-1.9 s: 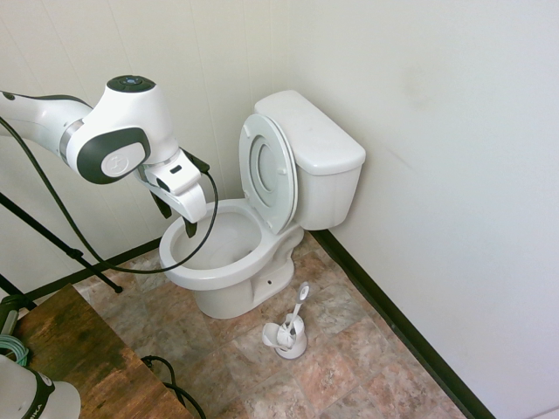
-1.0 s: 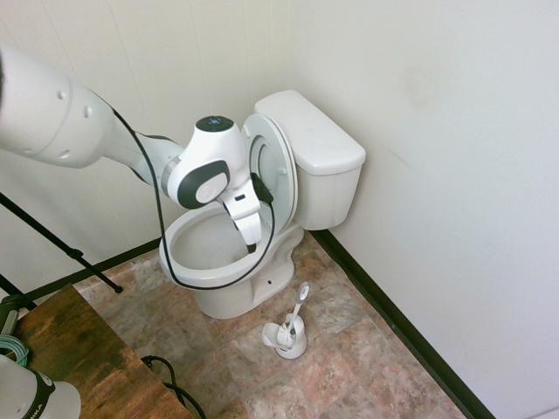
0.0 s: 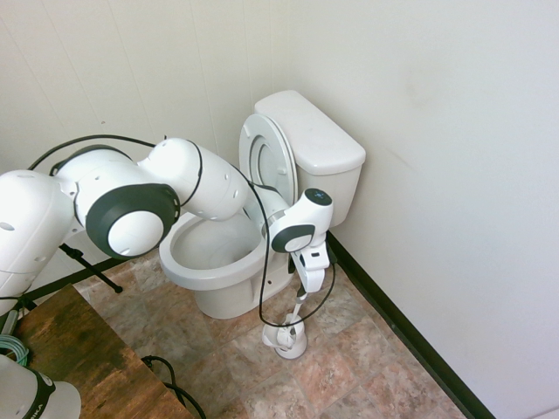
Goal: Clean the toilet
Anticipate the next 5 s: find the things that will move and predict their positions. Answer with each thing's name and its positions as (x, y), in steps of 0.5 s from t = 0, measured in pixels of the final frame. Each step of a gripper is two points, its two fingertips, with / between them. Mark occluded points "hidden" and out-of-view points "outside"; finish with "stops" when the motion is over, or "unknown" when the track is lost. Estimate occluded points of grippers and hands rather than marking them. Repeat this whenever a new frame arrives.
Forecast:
white toilet brush: (293, 317) (293, 317) (293, 317) (293, 317) (293, 317) (290, 317) (284, 315) (276, 307) (253, 273) (229, 236) (221, 221)
robot gripper: (300, 296)/(291, 272) (304, 304)/(295, 282) (307, 301)/(298, 281) (303, 297)/(299, 285) (304, 296)/(301, 288) (299, 298)/(296, 292) (288, 294)/(285, 288) (277, 280)/(274, 274) (245, 239)/(241, 233) (215, 199)/(211, 193) (209, 186)/(205, 181)

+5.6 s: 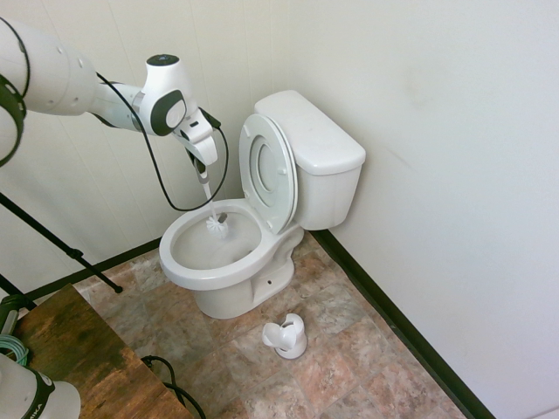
white toilet brush: (211, 203) (214, 209) (218, 215) (221, 224) (221, 239) (238, 239) (239, 228) (225, 218) (220, 197) (231, 218) (249, 254)
robot gripper: (202, 172)/(198, 168) (205, 179)/(201, 174) (208, 185)/(204, 180) (210, 197)/(207, 192) (212, 220)/(208, 215) (230, 222)/(227, 217) (232, 208)/(229, 202) (215, 193)/(211, 188) (201, 168)/(198, 163) (215, 190)/(212, 185) (239, 230)/(236, 224)

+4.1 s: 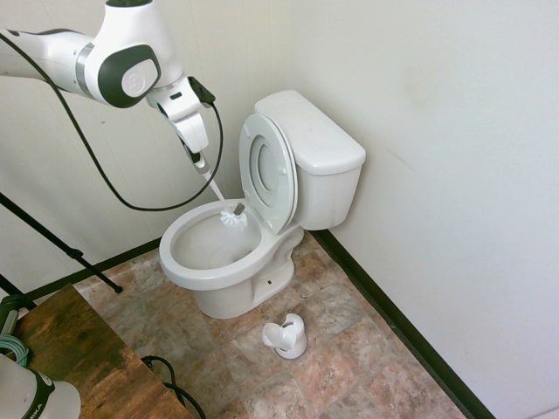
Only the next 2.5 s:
white toilet brush: (218, 192) (236, 228) (254, 264) (270, 298) (275, 311) (282, 312)
robot gripper: (197, 161)/(194, 156) (222, 201)/(218, 196) (246, 241)/(243, 235) (269, 278)/(266, 272) (279, 292)/(276, 285) (286, 292)/(283, 286)

